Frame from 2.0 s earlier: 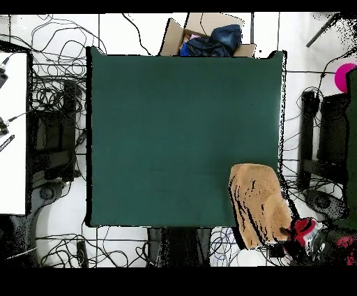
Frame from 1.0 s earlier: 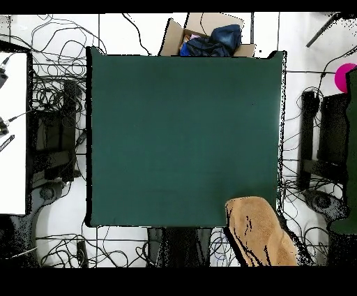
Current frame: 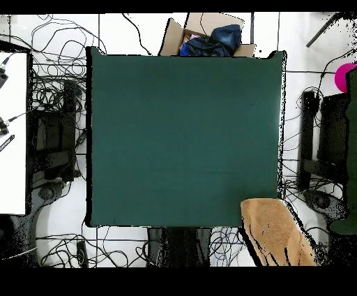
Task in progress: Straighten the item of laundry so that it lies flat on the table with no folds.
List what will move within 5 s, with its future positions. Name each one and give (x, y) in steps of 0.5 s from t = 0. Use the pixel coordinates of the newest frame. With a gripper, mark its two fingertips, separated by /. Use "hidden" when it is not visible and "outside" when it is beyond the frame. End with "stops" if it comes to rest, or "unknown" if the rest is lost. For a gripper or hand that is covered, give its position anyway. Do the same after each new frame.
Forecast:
tan towel: (276, 236) (282, 236) (282, 234) (275, 228) (262, 225) (252, 228) (242, 229) (231, 228) (222, 225) (212, 217) (204, 207)
gripper: (311, 278)/(311, 278) (324, 280)/(324, 280) (322, 275)/(322, 275) (293, 254)/(293, 254) (262, 229)/(262, 229) (238, 221)/(238, 221) (213, 222)/(213, 222) (192, 221)/(192, 221) (184, 216)/(184, 216) (173, 211)/(173, 211) (157, 205)/(157, 205)

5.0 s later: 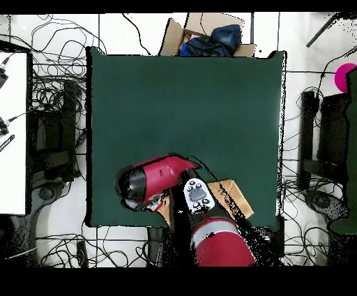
tan towel: (204, 207) (195, 203) (188, 200) (185, 198) (180, 194) (177, 191) (174, 188) (172, 186) (170, 186) stops
gripper: (153, 199)/(153, 199) (143, 179)/(143, 179) (136, 176)/(136, 176) (136, 174)/(136, 174) (133, 164)/(133, 164) (131, 158)/(131, 158) (128, 151)/(128, 151) (128, 147)/(128, 147) (128, 146)/(128, 146) (130, 142)/(130, 142) (125, 136)/(129, 144)

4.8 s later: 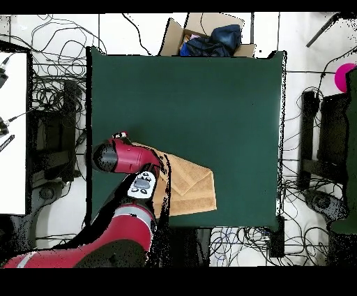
gripper: (130, 140)/(130, 142) (124, 134)/(127, 143) (118, 133)/(122, 142) (112, 134)/(116, 144) (121, 145)/(125, 155) (155, 146)/(158, 156) (181, 156)/(185, 166) (183, 166)/(188, 175) (176, 168)/(181, 177) (176, 169)/(182, 177) (177, 171)/(184, 178)

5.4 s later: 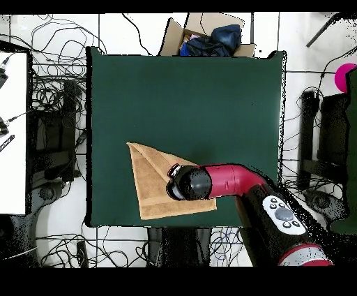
gripper: (176, 173)/(184, 179) (173, 177)/(181, 183) (169, 184)/(177, 188) (166, 186)/(174, 191) (167, 186)/(175, 189) (168, 185)/(177, 188) (169, 184)/(178, 188) (169, 184)/(178, 188) (172, 182)/(180, 186) stops

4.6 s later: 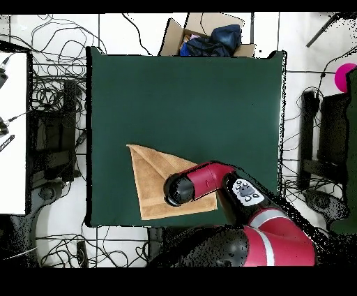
tan towel: (170, 185) (170, 185) (170, 185) (170, 185) (171, 186) (174, 188) (175, 188) (175, 186) (175, 185) (176, 184) (179, 180)
gripper: (175, 182)/(183, 186) (174, 182)/(183, 186) (177, 183)/(179, 184) (178, 184)/(178, 184) (181, 184)/(181, 184) (194, 184)/(194, 184) (194, 179)/(194, 179) (191, 170)/(191, 170) (190, 165)/(190, 165) (195, 159)/(195, 159) (199, 151)/(199, 151)

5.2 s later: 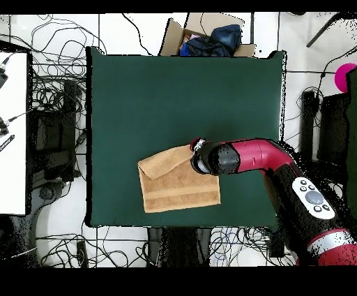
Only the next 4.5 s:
gripper: (200, 148)/(200, 148) (196, 147)/(196, 147) (195, 154)/(195, 154) (200, 173)/(200, 173) (202, 169)/(202, 169) (199, 158)/(199, 158) (198, 156)/(198, 156) (202, 148)/(202, 148) (205, 145)/(205, 145) (205, 143)/(205, 143)

